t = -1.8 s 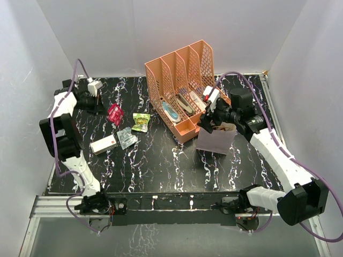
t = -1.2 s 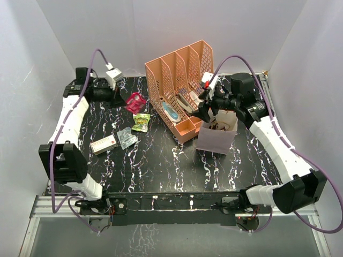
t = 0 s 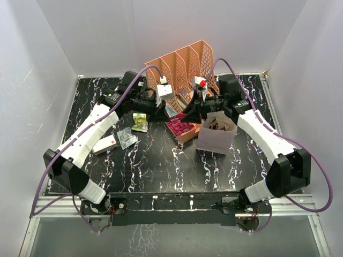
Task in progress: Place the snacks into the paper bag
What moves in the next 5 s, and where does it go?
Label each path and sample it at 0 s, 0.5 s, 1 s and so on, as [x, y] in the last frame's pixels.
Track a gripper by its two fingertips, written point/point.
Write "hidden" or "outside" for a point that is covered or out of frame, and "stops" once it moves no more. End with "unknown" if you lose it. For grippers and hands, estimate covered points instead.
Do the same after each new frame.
red snack packet: [180, 125] [189, 116] [204, 103] [217, 110] [219, 117] [218, 121] [218, 124] [219, 125] stops
robot's left gripper: [170, 121]/[170, 121] [168, 115]/[170, 122] [151, 102]/[156, 115] [150, 104]/[155, 116] [149, 104]/[154, 116] [148, 104]/[154, 116] [148, 104]/[154, 116] [148, 105]/[154, 117] [137, 108]/[147, 120] [122, 122]/[133, 128] [130, 118]/[139, 122]
robot's right gripper: [181, 119]/[181, 115] [181, 117]/[181, 117] [206, 98]/[206, 98] [219, 108]/[219, 108] [220, 113]/[220, 113] [219, 118]/[219, 117] [217, 123]/[218, 121] [217, 125]/[220, 116] [215, 114]/[222, 100] [211, 109]/[219, 95] [210, 112]/[218, 97]

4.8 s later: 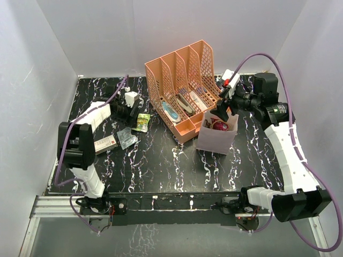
green snack packet: [141, 122] [141, 122] [141, 122] [140, 123] [142, 124] [144, 125] [146, 121] [152, 116] [171, 117] [177, 118] [179, 119]
robot's left gripper: [127, 122]/[136, 127] [133, 116]/[140, 119] [135, 117]/[139, 118] [135, 119]/[138, 119] [137, 122]/[139, 122] [139, 123]/[140, 123] [139, 121]/[139, 121] [149, 111]/[149, 111] [167, 113]/[167, 113] [173, 116]/[173, 116] [173, 116]/[173, 116]
robot's right gripper: [210, 110]/[218, 96] [209, 114]/[217, 100] [208, 116]/[216, 102] [208, 116]/[216, 102] [208, 116]/[216, 102] [208, 116]/[216, 102] [207, 115]/[214, 101] [192, 109]/[197, 93] [182, 116]/[185, 101] [179, 113]/[179, 110] [179, 115]/[179, 114]

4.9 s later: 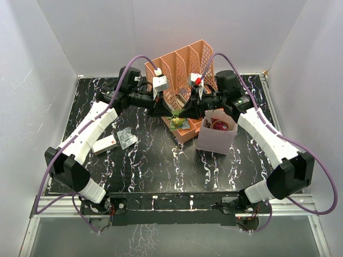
green snack packet: [178, 120] [182, 116] [208, 107] [216, 111] [217, 118] [217, 122] [218, 124] stops
robot's left gripper: [173, 116]/[173, 116] [169, 111]/[171, 121] [163, 110]/[166, 122] [162, 111]/[165, 123] [162, 111]/[165, 123] [162, 111]/[165, 123] [160, 114]/[164, 126] [139, 117]/[147, 128] [120, 125]/[130, 129] [126, 125]/[133, 128] [127, 130]/[131, 132]
robot's right gripper: [179, 115]/[179, 114] [186, 112]/[186, 111] [211, 104]/[212, 103] [218, 111]/[219, 110] [218, 116]/[218, 115] [219, 124]/[220, 123] [218, 125]/[222, 117] [218, 116]/[224, 103] [213, 111]/[222, 96] [212, 112]/[221, 98] [211, 113]/[220, 99]

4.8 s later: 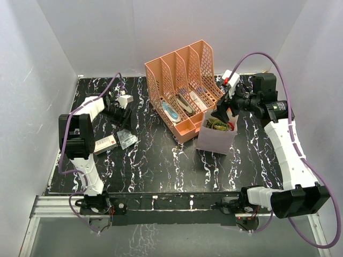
silver snack packet: [127, 138] [128, 140] [129, 140] [132, 134] [148, 126] [160, 118] [163, 116] [175, 111] [194, 103] [215, 108] [217, 113]
robot's left gripper: [126, 128]/[132, 130] [128, 131]/[131, 132] [130, 132]/[130, 132] [134, 125]/[134, 125] [150, 116]/[150, 116] [163, 109]/[163, 109] [165, 110]/[165, 110] [164, 110]/[165, 112] [154, 106]/[158, 118] stops
robot's right gripper: [211, 113]/[220, 99] [211, 113]/[220, 99] [210, 113]/[219, 99] [205, 111]/[213, 96] [175, 119]/[178, 104] [171, 129]/[175, 116] [170, 125]/[171, 119] [171, 121]/[171, 121] [198, 110]/[198, 109] [222, 115]/[222, 114] [225, 118]/[226, 117]

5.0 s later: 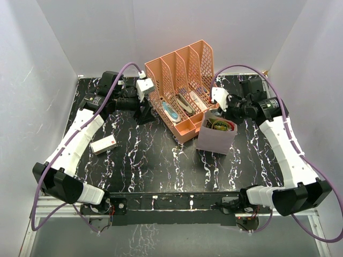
silver snack packet: [217, 114] [214, 116] [214, 117] [213, 117] [213, 118] [213, 121] stops
robot's left gripper: [152, 107]/[157, 119] [152, 107]/[156, 120] [152, 108]/[157, 120] [152, 109]/[156, 121] [151, 109]/[156, 121] [151, 109]/[156, 121] [151, 110]/[156, 122] [151, 110]/[156, 122] [151, 111]/[156, 123] [150, 111]/[155, 123] [127, 98]/[140, 106]
robot's right gripper: [225, 118]/[226, 118] [225, 119]/[225, 119] [225, 119]/[225, 116] [223, 117]/[224, 113] [220, 116]/[220, 114] [218, 121]/[219, 121] [218, 125]/[219, 123] [217, 122]/[220, 114] [218, 118]/[218, 117] [218, 124]/[218, 123] [214, 113]/[222, 102]

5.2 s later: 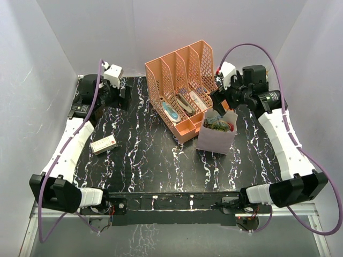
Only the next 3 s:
robot's left gripper: [115, 93]/[132, 100] [99, 84]/[120, 88] [92, 83]/[115, 86] [98, 91]/[119, 94] [96, 94]/[117, 97] [97, 94]/[118, 97] [99, 94]/[119, 97]
robot's right gripper: [213, 107]/[228, 94] [227, 86]/[249, 80] [238, 91]/[261, 87] [249, 93]/[273, 92] [250, 95]/[274, 93] [252, 98]/[277, 97] [255, 98]/[280, 97]

